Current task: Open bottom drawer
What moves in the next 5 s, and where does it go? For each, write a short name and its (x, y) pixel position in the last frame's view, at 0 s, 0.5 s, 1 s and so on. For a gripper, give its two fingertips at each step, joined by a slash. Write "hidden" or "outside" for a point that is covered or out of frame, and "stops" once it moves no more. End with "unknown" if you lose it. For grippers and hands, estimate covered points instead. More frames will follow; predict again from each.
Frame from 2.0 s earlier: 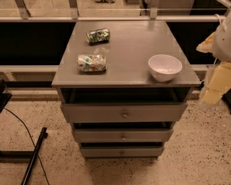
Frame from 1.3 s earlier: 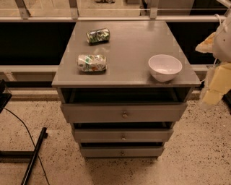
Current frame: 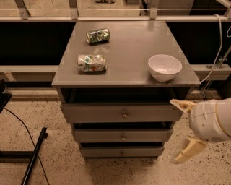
robot gripper with yellow fingers: (170, 102)/(173, 162) (154, 113)/(153, 169) (147, 118)/(144, 171) (144, 120)/(141, 171) (142, 122)/(137, 171) (144, 133)/(144, 179) (147, 139)/(148, 184) (143, 141)/(145, 184) (140, 144)/(143, 184) (136, 147)/(141, 184) (136, 150)/(140, 184)

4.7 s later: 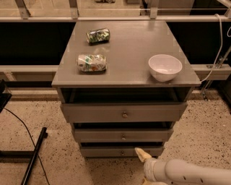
robot gripper with yellow fingers: (135, 148)/(140, 184) (136, 151)/(140, 184) (136, 151)/(139, 184) (144, 151)/(145, 184) (148, 149)/(147, 182) (150, 146)/(148, 178) (150, 144)/(148, 174) (149, 143)/(147, 172) (149, 142)/(146, 170) (148, 142)/(144, 166) (145, 142)/(142, 160)

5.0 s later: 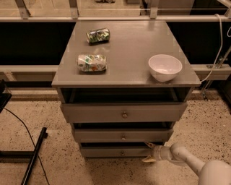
robot gripper with yellow fingers: (145, 142)/(142, 160) (141, 144)/(140, 163) (137, 146)/(137, 166) (135, 148)/(135, 172) (132, 151)/(132, 178) (133, 148)/(134, 181) (136, 146)/(137, 178) (140, 144)/(141, 174) (143, 143)/(143, 169) (144, 143)/(143, 163) (143, 146)/(143, 158)

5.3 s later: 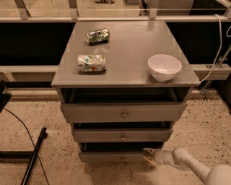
robot gripper with yellow fingers: (144, 149)/(143, 157) (143, 150)/(143, 163) (143, 148)/(144, 172) (145, 143)/(145, 172) (144, 143)/(145, 173) (142, 145)/(143, 173) (140, 147)/(141, 172) (137, 156)/(138, 165) (135, 160)/(136, 163) (134, 160)/(135, 164) (139, 153)/(142, 172)

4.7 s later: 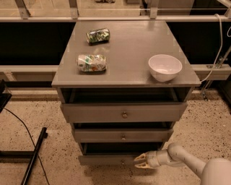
grey drawer with round knob: (122, 154) (122, 154) (122, 154) (122, 154) (122, 154) (122, 155) (122, 158) stops
robot gripper with yellow fingers: (134, 160)/(135, 166) (142, 149)/(145, 175) (145, 147)/(149, 177) (147, 148)/(150, 175) (149, 150)/(152, 174) (148, 155)/(149, 167) (147, 161)/(148, 167) (147, 165)/(148, 170) (146, 165)/(147, 168) (146, 163)/(148, 174) (145, 152)/(152, 184)

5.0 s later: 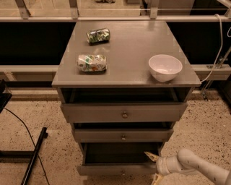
grey drawer with round knob: (122, 159) (122, 159) (122, 159) (122, 161) (123, 162) (123, 164) stops
robot gripper with yellow fingers: (145, 152)/(152, 184) (143, 154)/(149, 182) (142, 155)/(146, 178) (142, 161)/(145, 179) (141, 166)/(144, 179) (141, 168)/(145, 180) (141, 165)/(151, 183) (141, 163)/(154, 183) (143, 164)/(150, 176) (144, 165)/(146, 170) (140, 162)/(141, 164)

